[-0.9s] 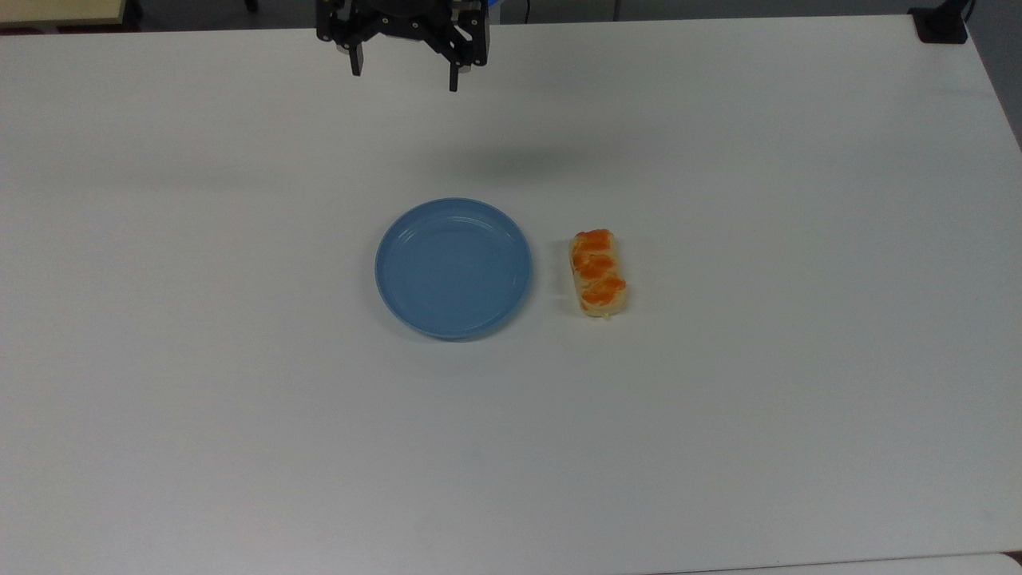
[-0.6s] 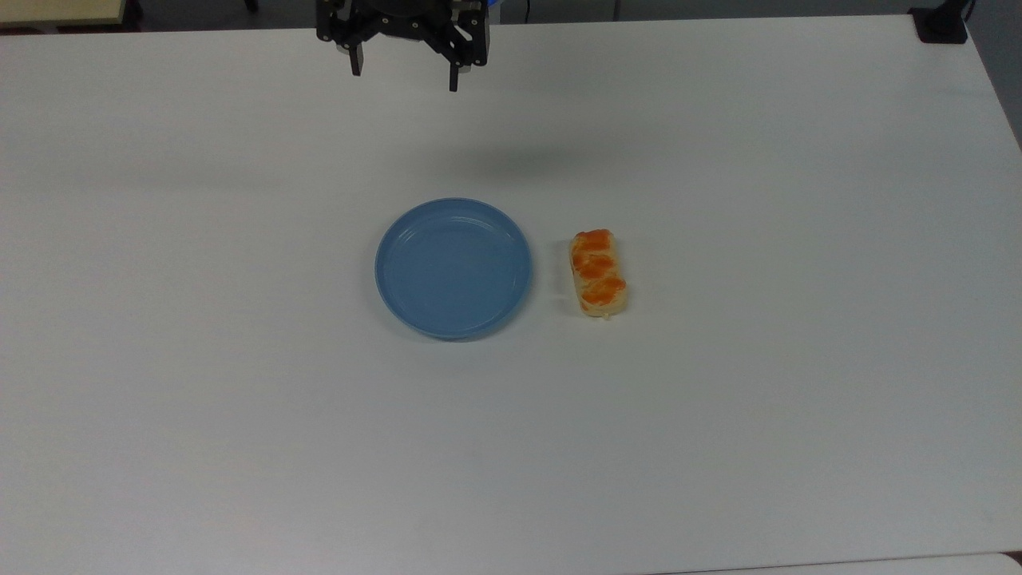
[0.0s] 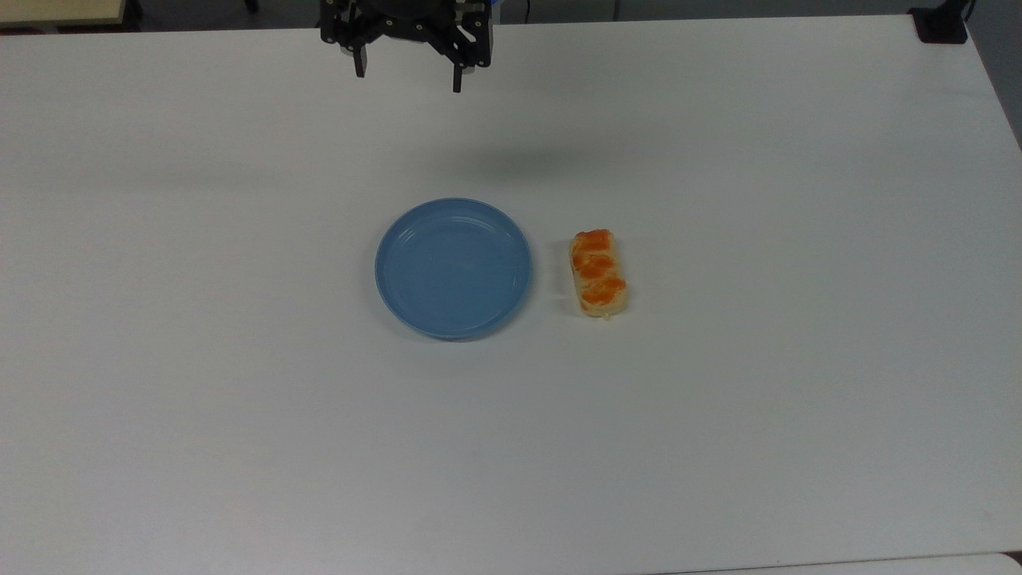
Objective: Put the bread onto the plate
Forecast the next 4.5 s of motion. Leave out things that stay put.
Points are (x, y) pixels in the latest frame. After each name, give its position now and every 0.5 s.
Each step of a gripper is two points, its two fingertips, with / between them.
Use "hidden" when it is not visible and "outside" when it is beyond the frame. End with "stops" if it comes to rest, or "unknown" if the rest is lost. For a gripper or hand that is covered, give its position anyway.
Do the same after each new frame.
golden bread loaf: (597, 273) (597, 273) (597, 273) (598, 273) (607, 275) (610, 275) (541, 261) (462, 263) (450, 262) (449, 262)
gripper: (368, 72)/(453, 85) (437, 118)/(517, 123) (526, 198)/(599, 196) (569, 245)/(637, 244) (587, 271)/(628, 270) (601, 269)/(621, 268) (530, 252)/(552, 252) (443, 256)/(475, 257) (420, 258)/(487, 260) (408, 204)/(486, 208)

